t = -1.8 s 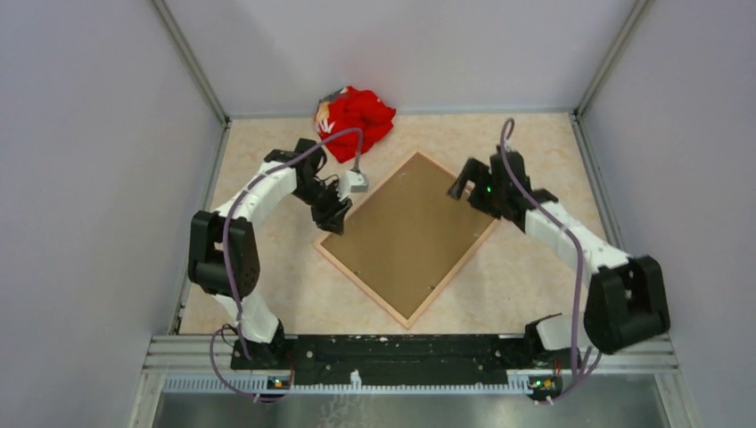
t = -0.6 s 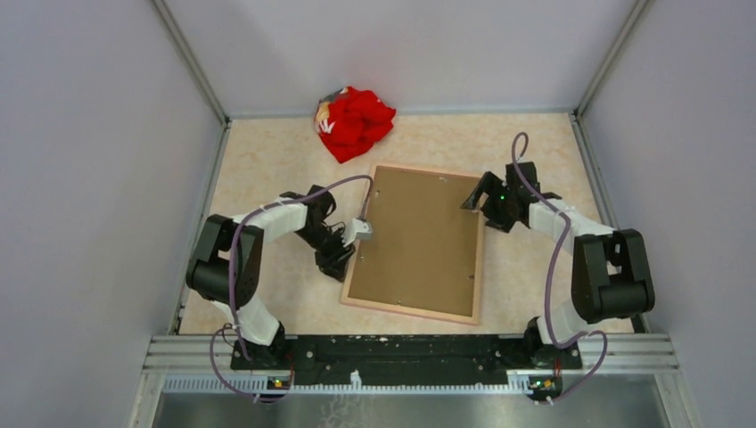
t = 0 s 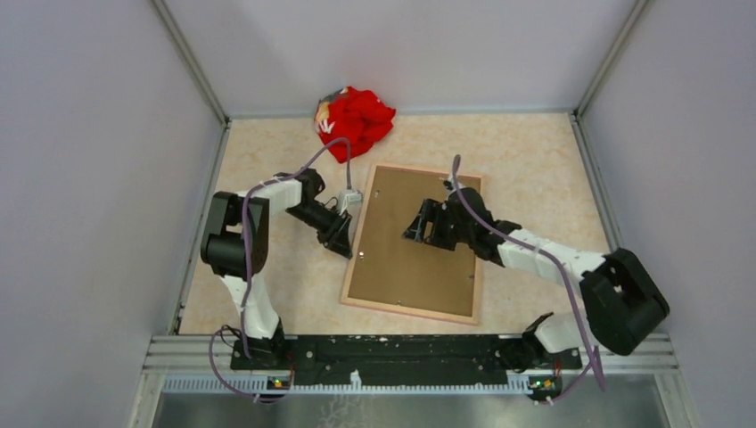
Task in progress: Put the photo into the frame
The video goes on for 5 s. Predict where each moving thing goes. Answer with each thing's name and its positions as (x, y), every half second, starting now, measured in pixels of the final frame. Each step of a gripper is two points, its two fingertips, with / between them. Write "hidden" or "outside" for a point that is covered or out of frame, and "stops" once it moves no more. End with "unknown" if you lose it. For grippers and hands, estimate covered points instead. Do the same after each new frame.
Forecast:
robot's left gripper: (350, 252)/(352, 256) (351, 253)/(353, 255) (351, 255)/(352, 256) (351, 255)/(352, 256) (351, 255)/(352, 256) (354, 226)/(356, 228) (360, 219)/(361, 219) stops
robot's right gripper: (404, 234)/(424, 239) (364, 248)/(378, 251) (351, 253)/(363, 254) (349, 253)/(360, 255) (346, 252)/(357, 253) (382, 202)/(394, 205) (381, 197)/(393, 201) (374, 191)/(384, 196) (371, 188)/(380, 192) (369, 186)/(377, 190) (366, 185)/(373, 189)

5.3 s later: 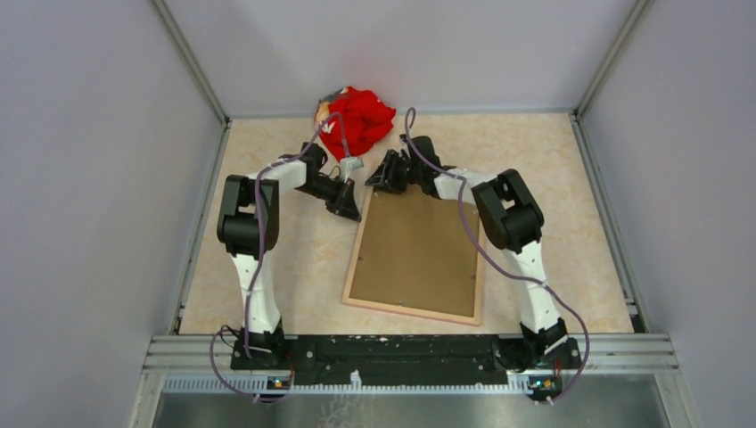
robot's left gripper: (361, 220)/(362, 220) (362, 223)/(363, 223) (362, 223)/(363, 223) (362, 223)/(363, 223) (362, 223)/(363, 223) (362, 223)/(363, 223) (362, 223)/(363, 223) (362, 223)/(363, 223) (362, 224)/(362, 224) (357, 228)/(357, 228) (351, 263)/(351, 264)
robot's right gripper: (367, 184)/(374, 188) (376, 184)/(384, 188) (372, 191)/(380, 194) (370, 194)/(378, 197) (376, 189)/(384, 192) (373, 190)/(379, 192) (371, 191)/(377, 194) (370, 192)/(375, 194) (368, 193)/(374, 195) (403, 165)/(427, 176) (478, 209)/(502, 228)

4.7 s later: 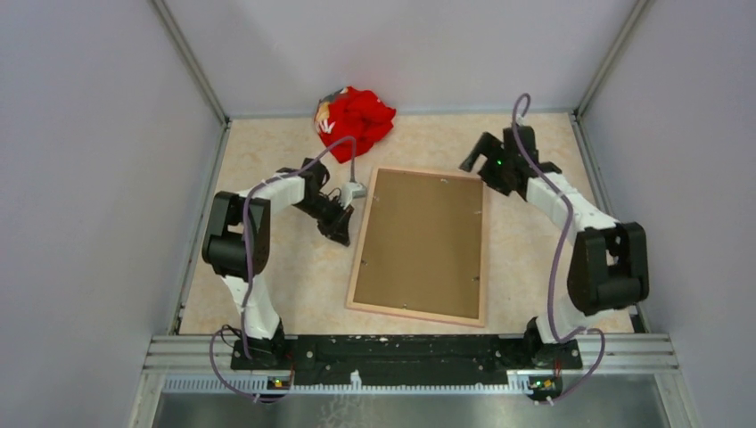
pink wooden picture frame with photo: (423, 242) (428, 244) (410, 235) (399, 226) (399, 226) (403, 230) (417, 239) (430, 247) stops
robot's left gripper: (349, 243)/(349, 244) (356, 271)/(357, 272) (368, 299)/(368, 299) (385, 281)/(386, 293) (317, 188)/(320, 191) (319, 209)/(321, 210) (335, 246)/(336, 248) (335, 234)/(338, 238) (349, 237)/(351, 238) (344, 234)/(348, 237) (343, 234)/(346, 235)
robot's right gripper: (461, 168)/(486, 184) (467, 198)/(490, 216) (409, 172)/(435, 181) (399, 177)/(426, 184) (455, 218)/(483, 231) (461, 241)/(485, 257) (478, 224)/(501, 241) (475, 196)/(496, 210) (386, 220)/(406, 227) (363, 220)/(381, 227) (360, 222)/(376, 229)

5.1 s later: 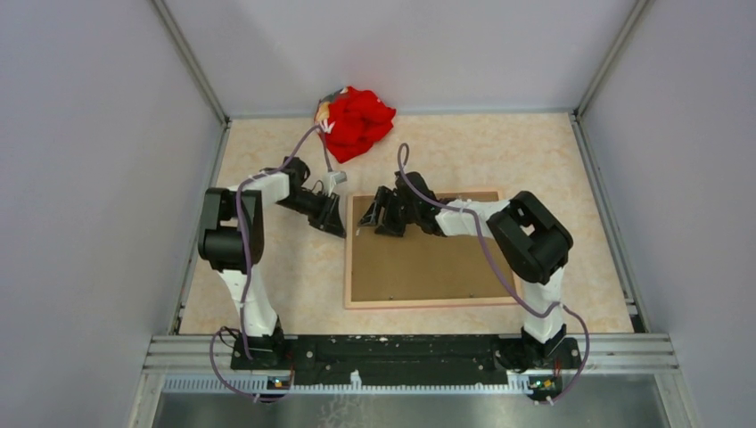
robot's left gripper: (344, 234)/(346, 235) (346, 237)/(348, 238) (347, 238)/(349, 239) (347, 238)/(349, 239) (347, 238)/(349, 239) (340, 233)/(347, 236) (332, 227)/(341, 236) (326, 223)/(336, 237) (310, 234)/(316, 270) (319, 227)/(317, 258) (322, 229)/(317, 245)
robot's right gripper: (359, 224)/(375, 231) (351, 225)/(365, 231) (350, 225)/(361, 230) (348, 225)/(358, 229) (348, 225)/(357, 229) (380, 249)/(394, 245) (401, 306)/(412, 294) (391, 301)/(391, 300) (371, 267)/(372, 266) (353, 249)/(354, 248) (345, 248)/(346, 247)

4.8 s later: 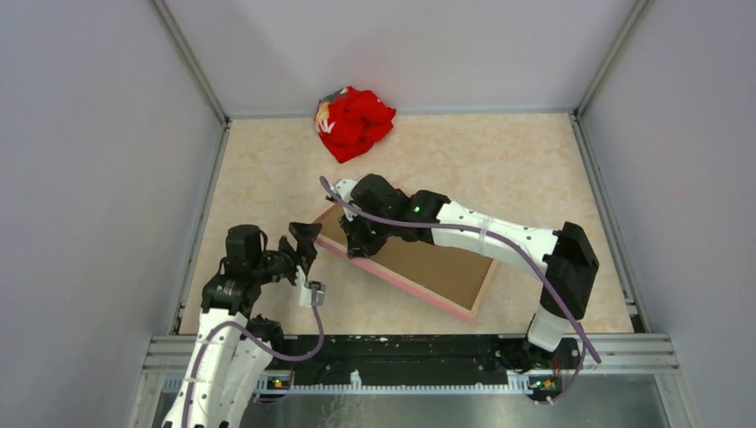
pink wooden picture frame with photo: (421, 240) (414, 242) (407, 235) (403, 229) (401, 223) (398, 207) (417, 186) (441, 170) (435, 178) (411, 216) (408, 222)
robot's left gripper: (322, 227)/(317, 251) (322, 230)/(320, 236) (322, 218)/(321, 226) (321, 216)/(320, 224) (320, 213)/(320, 221) (318, 175)/(325, 213) (317, 166)/(332, 199) (309, 190)/(328, 213) (308, 198)/(327, 220) (294, 206)/(316, 223) (293, 208)/(314, 226)
robot's right gripper: (352, 251)/(352, 251) (341, 251)/(349, 244) (378, 249)/(395, 221) (401, 263)/(414, 234) (405, 247)/(411, 233) (403, 218)/(407, 211) (451, 141)/(458, 140) (461, 132)/(466, 134) (456, 140)/(462, 143) (457, 218)/(461, 221) (455, 237)/(460, 239)

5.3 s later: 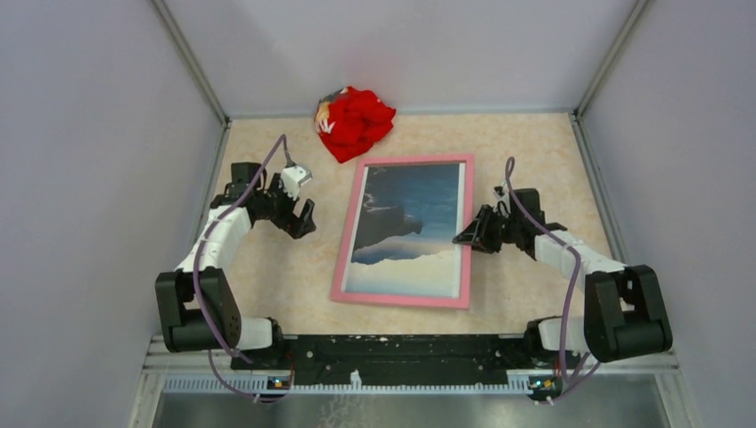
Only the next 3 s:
robot's right gripper: (457, 241)/(462, 244) (460, 243)/(469, 247) (476, 215)/(507, 224) (515, 215)/(549, 225) (525, 205)/(559, 218) (519, 201)/(554, 210) (519, 200)/(553, 208)

